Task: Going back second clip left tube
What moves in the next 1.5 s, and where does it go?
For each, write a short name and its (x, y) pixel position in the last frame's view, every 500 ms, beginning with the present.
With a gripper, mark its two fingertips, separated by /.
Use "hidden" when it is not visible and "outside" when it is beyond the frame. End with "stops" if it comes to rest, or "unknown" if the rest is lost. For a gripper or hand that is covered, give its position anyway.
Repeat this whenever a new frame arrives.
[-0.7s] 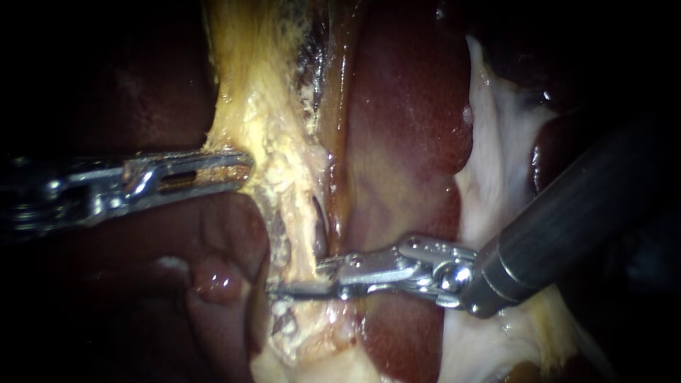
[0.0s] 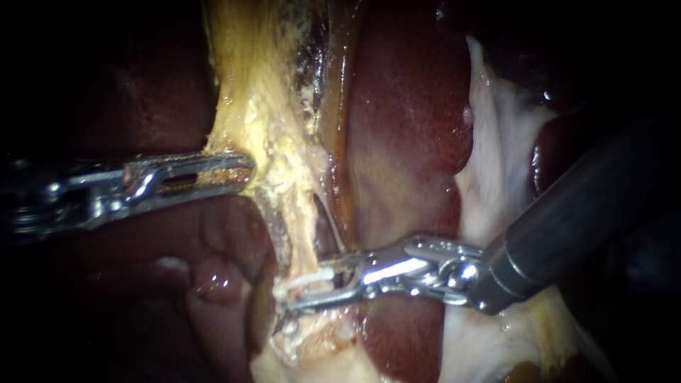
yellow gallbladder with duct: (275, 146) (276, 147) (280, 148) (298, 148)
left gripper: (252, 161)/(249, 185) (252, 161)/(249, 186) (257, 164)/(255, 188) (286, 162)/(283, 183)
right gripper: (284, 276)/(278, 306) (344, 243)/(345, 299) (394, 184)/(398, 251) (408, 168)/(412, 238)

